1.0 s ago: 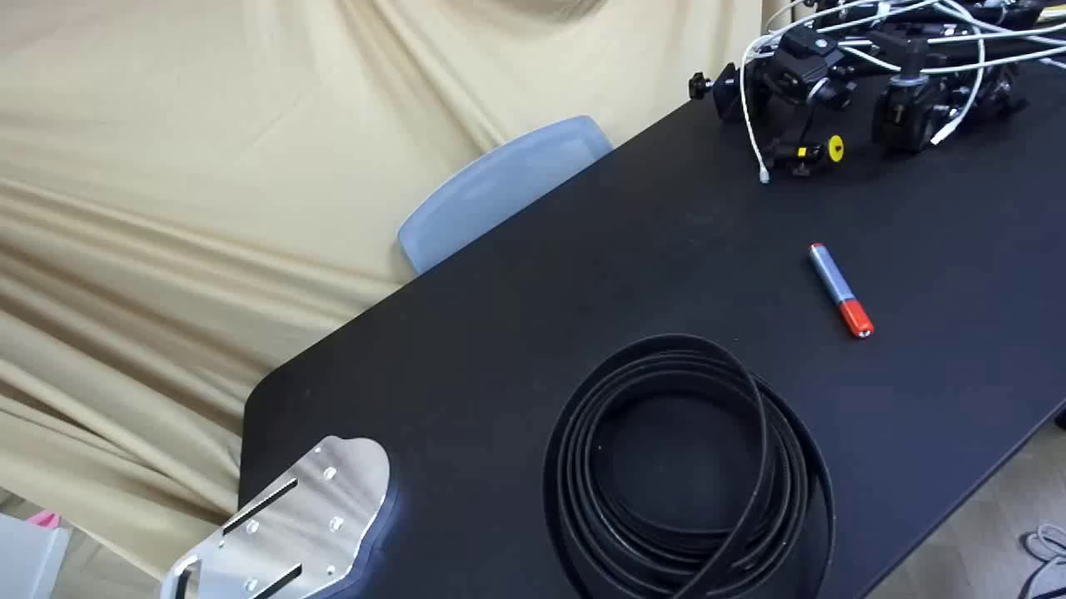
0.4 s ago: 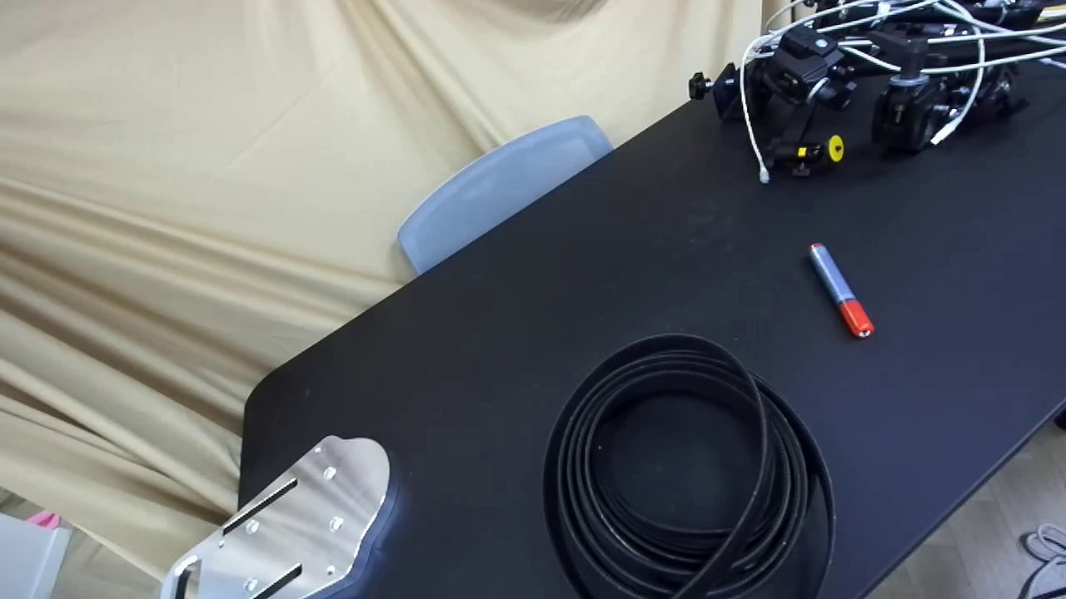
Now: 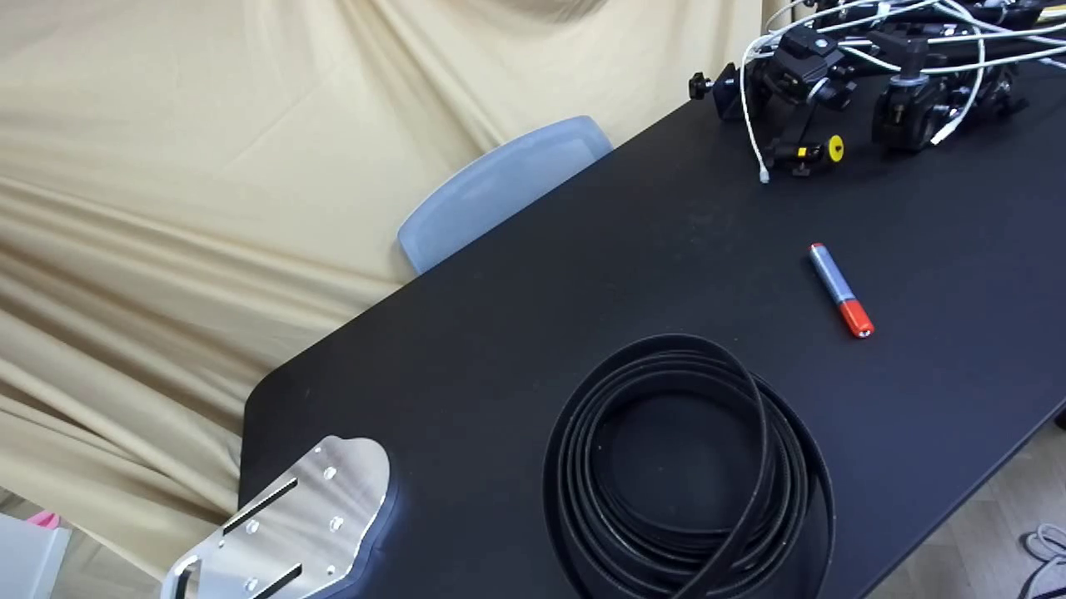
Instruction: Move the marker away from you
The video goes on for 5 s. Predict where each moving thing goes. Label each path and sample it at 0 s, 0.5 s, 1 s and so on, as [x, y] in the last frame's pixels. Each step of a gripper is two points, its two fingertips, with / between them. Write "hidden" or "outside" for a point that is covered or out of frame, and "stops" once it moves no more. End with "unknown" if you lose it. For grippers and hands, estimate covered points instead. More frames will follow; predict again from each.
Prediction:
gripper: outside outside outside/[877, 53] [952, 56]/[814, 71] [955, 59]/[817, 77] [965, 131]/[838, 144] [946, 178]/[832, 185] [928, 215]/[823, 219] [911, 233]/[813, 237] [876, 248]/[806, 251] [837, 255]/[815, 256]

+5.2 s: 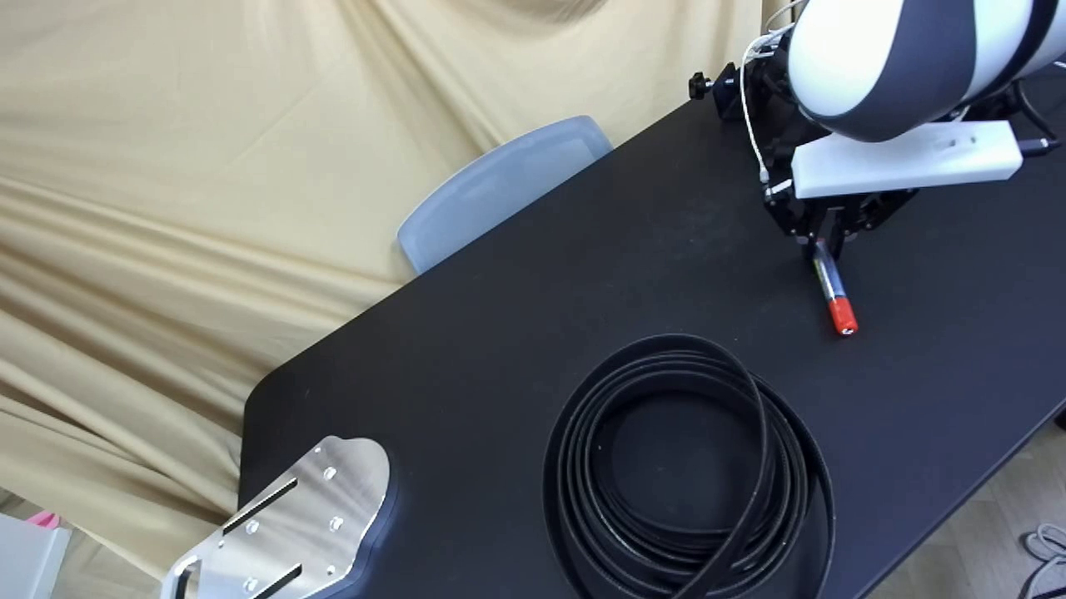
marker with red cap: [831, 286] [841, 218] [832, 178] [821, 152] [817, 154] [768, 166] [700, 205] [688, 229] [684, 241] stops
gripper: [830, 251]/[810, 252] [828, 188]/[808, 192] [801, 137]/[783, 146] [780, 137]/[765, 146] [778, 139]/[764, 148] [733, 151]/[721, 159] [671, 193]/[661, 200] [659, 218]/[650, 225] [662, 231]/[652, 238] [663, 221]/[634, 241] [669, 200]/[618, 226]

